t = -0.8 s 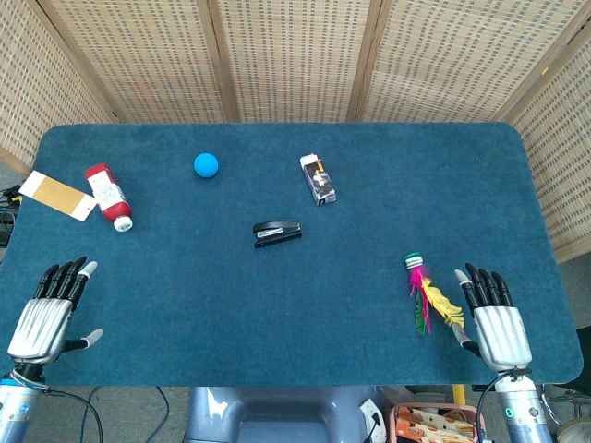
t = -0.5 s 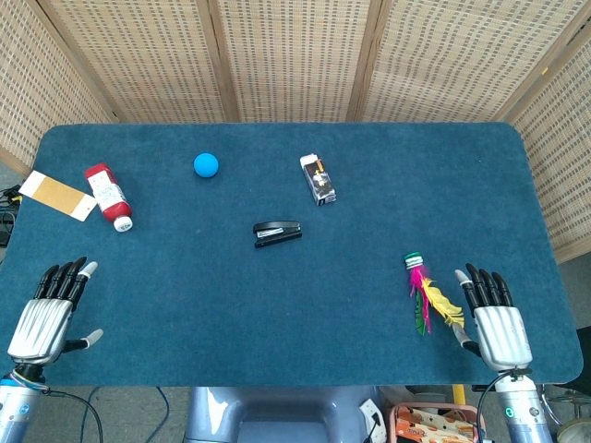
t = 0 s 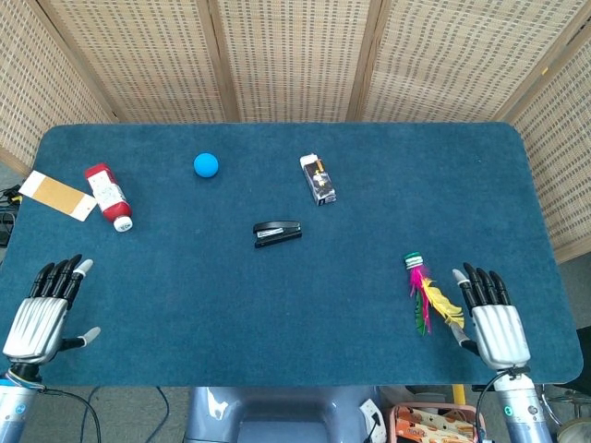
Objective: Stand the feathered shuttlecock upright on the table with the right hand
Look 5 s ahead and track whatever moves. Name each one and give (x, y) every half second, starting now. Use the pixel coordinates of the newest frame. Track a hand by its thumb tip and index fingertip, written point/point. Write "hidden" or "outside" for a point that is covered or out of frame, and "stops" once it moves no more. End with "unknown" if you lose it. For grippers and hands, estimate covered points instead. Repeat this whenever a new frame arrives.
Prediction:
right robot hand: (452, 323)/(454, 270) (436, 317)/(429, 267) (422, 312)/(396, 269) (429, 311)/(412, 283) (427, 316)/(408, 291) (428, 319)/(409, 295) (437, 318)/(418, 294) (437, 320)/(420, 300) (430, 320)/(418, 306) (423, 319)/(416, 311) (420, 315)/(416, 310)

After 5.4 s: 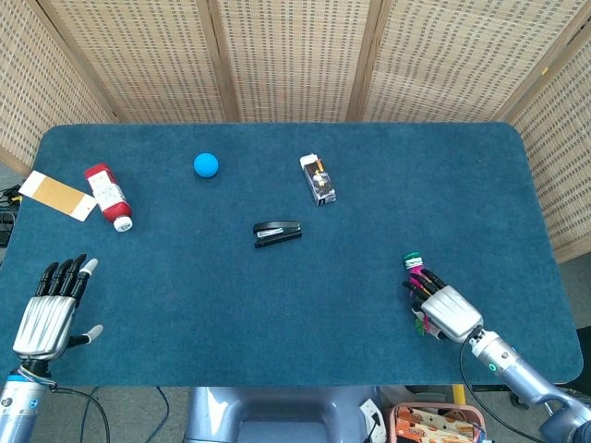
colorful feathered shuttlecock: (427, 293) (426, 292) (425, 291) (418, 288) (410, 283) (405, 277) (400, 275) (395, 274) (395, 262) (397, 266) (398, 267)
right robot hand: (417, 313)/(416, 309) (417, 312)/(416, 308) (417, 310)/(416, 306) (412, 298)/(408, 293) (406, 281)/(400, 275) (405, 267)/(398, 256) (408, 263)/(401, 250) (412, 263)/(404, 251) (426, 260)/(404, 231) (455, 256)/(437, 214) (482, 291)/(481, 239)

